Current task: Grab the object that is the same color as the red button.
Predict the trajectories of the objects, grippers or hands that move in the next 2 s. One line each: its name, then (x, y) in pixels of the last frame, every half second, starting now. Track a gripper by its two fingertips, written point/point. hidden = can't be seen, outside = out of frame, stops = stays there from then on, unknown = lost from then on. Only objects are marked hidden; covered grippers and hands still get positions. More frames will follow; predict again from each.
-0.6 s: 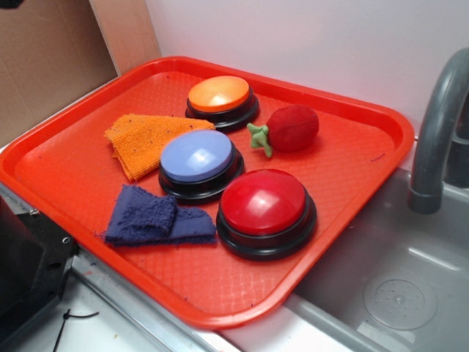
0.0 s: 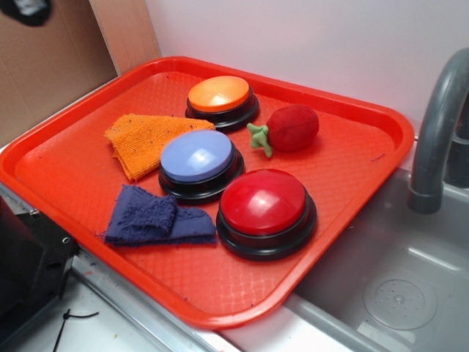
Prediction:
robot's right gripper: (6, 2)/(41, 15) (128, 21)/(153, 36) (226, 70)/(251, 92) (270, 111)/(292, 138) (281, 125)/(299, 145)

